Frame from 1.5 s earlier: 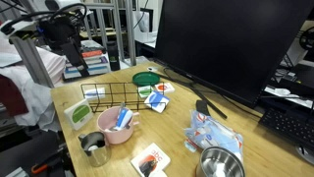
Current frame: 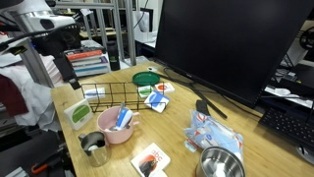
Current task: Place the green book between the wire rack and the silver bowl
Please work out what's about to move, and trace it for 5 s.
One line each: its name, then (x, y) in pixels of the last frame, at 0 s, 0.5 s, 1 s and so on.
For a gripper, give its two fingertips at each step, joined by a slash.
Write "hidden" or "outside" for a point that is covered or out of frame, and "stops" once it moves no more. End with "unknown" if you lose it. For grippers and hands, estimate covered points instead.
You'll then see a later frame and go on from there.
green and white book: (79, 115) (79, 115) (79, 115) (79, 115) (79, 115) (79, 114) (82, 106) (105, 94) (127, 82) (132, 87) (137, 93)
gripper: (79, 87)/(76, 80) (79, 88)/(77, 81) (75, 104)/(71, 97) (79, 109)/(75, 101) (83, 113)/(79, 105) (85, 112)/(83, 109) (84, 103)/(83, 102) (102, 82)/(101, 80) (130, 78)/(131, 76) (132, 79)/(133, 77) (136, 89)/(138, 86)

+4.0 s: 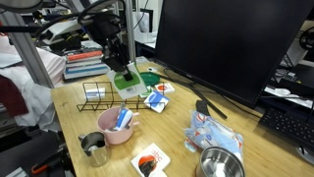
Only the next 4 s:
green and white book: (127, 82) (132, 87) (137, 93) (157, 109) (156, 109) (167, 116) (174, 125) (176, 129) (175, 130)
gripper: (130, 78)/(131, 76) (132, 79)/(133, 77) (136, 89)/(138, 86) (158, 108)/(160, 106) (157, 108)/(160, 106) (165, 113)/(168, 111) (174, 124)/(177, 122) (175, 128)/(178, 127) (170, 129)/(180, 125)

